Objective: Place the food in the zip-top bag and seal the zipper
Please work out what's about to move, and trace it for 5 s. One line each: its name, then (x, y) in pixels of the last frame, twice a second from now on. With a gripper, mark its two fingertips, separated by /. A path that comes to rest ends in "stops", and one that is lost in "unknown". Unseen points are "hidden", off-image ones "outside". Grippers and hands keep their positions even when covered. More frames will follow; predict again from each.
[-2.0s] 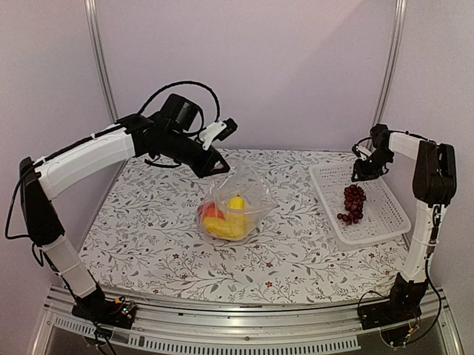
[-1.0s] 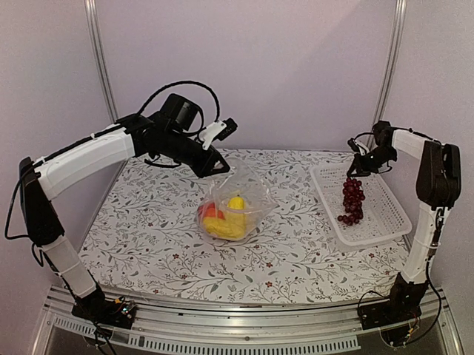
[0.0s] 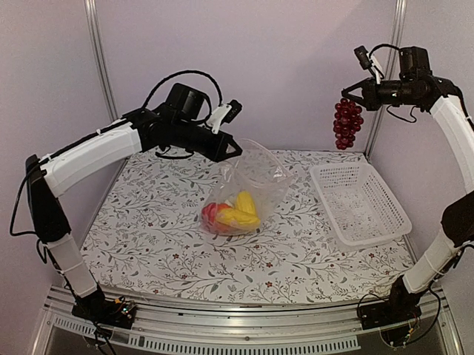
bunch of dark red grapes: (347, 123) (318, 100) (261, 141) (256, 165) (259, 157) (261, 148) (258, 195) (255, 197) (255, 199) (250, 197) (244, 204)
clear zip-top bag: (246, 190) (254, 186) (255, 186) (249, 191) (251, 191) (253, 191) (252, 188) (249, 188) (247, 190) (245, 192) (243, 197)
yellow corn cob: (238, 219) (246, 214) (248, 214) (243, 215) (246, 214) (250, 213) (244, 214) (240, 213) (239, 214) (237, 213) (232, 220)
red and orange toy produce: (216, 217) (226, 211) (228, 211) (229, 209) (230, 209) (230, 209) (231, 207) (231, 206) (229, 208) (223, 220) (214, 224)
robot's left gripper: (241, 153)/(241, 153) (249, 147)/(249, 147) (251, 149)/(251, 149) (248, 152)/(248, 152) (247, 151)/(247, 151) (247, 148)/(247, 148) (244, 145)/(244, 145) (241, 146)/(241, 146) (234, 145)/(239, 146) (236, 136)/(236, 136) (239, 145)/(239, 145)
robot's right gripper: (343, 94)/(343, 94) (310, 52)/(310, 52) (251, 90)/(251, 90) (249, 116)/(249, 116) (257, 86)/(257, 86) (249, 107)/(249, 107) (253, 139)/(254, 130) (241, 198)/(242, 178) (242, 188)/(243, 186) (248, 166)/(248, 166) (243, 178)/(246, 165)

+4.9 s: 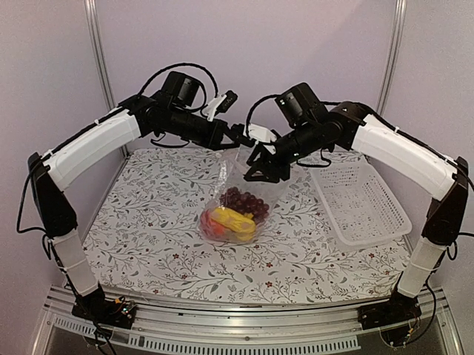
yellow corn cob: (233, 220) (228, 220) (229, 224) (230, 228) (230, 229) (230, 229) (232, 230) (237, 226) stops
red and orange toy produce: (214, 224) (216, 225) (215, 227) (214, 229) (213, 230) (213, 230) (214, 231) (216, 234) stops
robot's left gripper: (238, 145)/(238, 145) (237, 147)/(237, 147) (186, 152)/(200, 158) (200, 167)/(208, 174) (209, 170)/(212, 173) (192, 164)/(200, 171) (192, 173)/(199, 181) (200, 169)/(204, 176) (206, 169)/(208, 173) (208, 168)/(209, 170) (209, 169)/(209, 169)
robot's right gripper: (246, 178)/(249, 165) (228, 174)/(233, 161) (236, 187)/(236, 185) (236, 182)/(237, 181) (229, 175)/(231, 167) (216, 179)/(219, 173) (212, 180)/(212, 179) (223, 173)/(223, 173) (226, 168)/(226, 168) (221, 167)/(221, 167) (221, 167)/(221, 167)

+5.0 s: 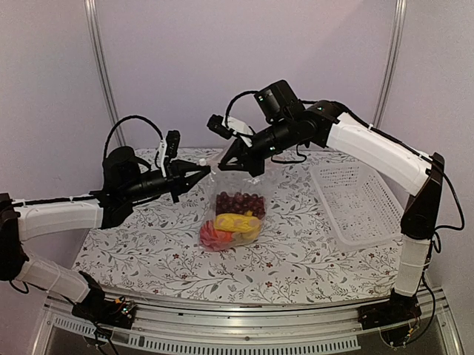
bunch of dark red grapes: (240, 205) (224, 193) (261, 189) (274, 204) (273, 210) (274, 209) (274, 208) (275, 207) (275, 206) (273, 207) (266, 205)
clear zip-top bag: (238, 198) (227, 185) (262, 181) (276, 196) (276, 202) (276, 201) (276, 201) (276, 200) (277, 199) (274, 199) (263, 197)
yellow corn cob: (237, 223) (231, 203) (261, 201) (266, 221) (263, 228) (262, 226) (263, 225) (264, 224) (264, 223) (261, 224) (254, 221)
red and orange toy produce: (216, 234) (206, 223) (236, 215) (245, 224) (243, 227) (243, 227) (243, 227) (244, 226) (244, 226) (242, 226) (238, 227)
robot's left gripper: (209, 169)/(209, 169) (216, 145)/(216, 145) (252, 144)/(252, 144) (255, 170)/(255, 170) (250, 172)/(250, 172) (249, 168)/(249, 168) (249, 168)/(249, 168) (248, 167)/(249, 170) (246, 166)/(246, 167) (241, 167)/(241, 167) (223, 162)/(223, 162)
robot's right gripper: (221, 167)/(221, 167) (247, 151)/(252, 141) (290, 129)/(294, 114) (276, 146)/(278, 131) (258, 167)/(260, 152) (247, 167)/(249, 154) (244, 164)/(245, 157) (243, 163)/(244, 161) (244, 162)/(245, 160) (245, 164)/(245, 162) (257, 161)/(258, 159)

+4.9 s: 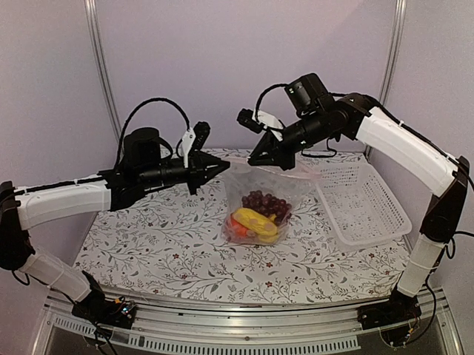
bunch of dark red grapes: (267, 206) (263, 203) (262, 203) (261, 203) (261, 203) (262, 201) (265, 195) (248, 166) (231, 170) (230, 176) (229, 179)
clear zip-top bag: (264, 197) (258, 197) (255, 196) (253, 198) (253, 198) (255, 195) (257, 188) (243, 156) (232, 168) (231, 181) (228, 184)
yellow corn cob: (255, 222) (252, 219) (250, 219) (248, 220) (247, 220) (248, 218) (250, 206) (232, 168) (216, 179) (220, 194) (219, 197)
red and orange toy produce: (238, 227) (237, 229) (237, 229) (236, 230) (236, 230) (237, 228) (238, 222) (221, 170) (206, 168) (202, 176) (198, 179)
robot's left gripper: (228, 163)/(228, 163) (216, 163)/(216, 163) (213, 162)/(213, 162) (210, 164)/(210, 164) (210, 164)/(210, 164) (211, 161)/(211, 161) (220, 151)/(220, 151) (231, 113)/(231, 113) (216, 151)/(217, 152) (198, 160)/(211, 168) (173, 147)/(194, 156)
robot's right gripper: (252, 161)/(253, 160) (275, 164)/(275, 163) (291, 167)/(292, 166) (301, 173)/(301, 171) (301, 174)/(302, 173) (304, 177)/(308, 167) (323, 174)/(329, 166) (329, 173)/(336, 166) (328, 173)/(335, 165) (328, 175)/(336, 167) (336, 174)/(349, 162)

